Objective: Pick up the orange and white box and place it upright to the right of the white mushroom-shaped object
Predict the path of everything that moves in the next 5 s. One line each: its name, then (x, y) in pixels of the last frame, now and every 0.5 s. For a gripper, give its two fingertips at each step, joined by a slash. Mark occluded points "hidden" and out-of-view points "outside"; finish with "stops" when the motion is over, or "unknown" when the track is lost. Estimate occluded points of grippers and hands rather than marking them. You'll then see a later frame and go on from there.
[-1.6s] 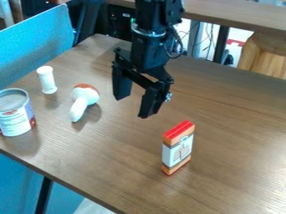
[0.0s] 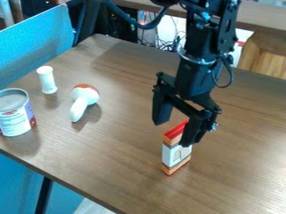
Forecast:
orange and white box: (178, 148) (178, 146) (177, 145) (175, 120) (170, 79) (161, 83) (152, 86) (145, 90) stops
black robot gripper: (161, 123)/(186, 145) (163, 128)/(182, 145) (166, 133)/(178, 146) (165, 111)/(174, 121) (162, 71)/(171, 79) (153, 74)/(162, 81) (144, 77)/(153, 84) (136, 80)/(145, 86) (136, 83)/(145, 88) (124, 82)/(142, 92) (103, 79)/(125, 92)

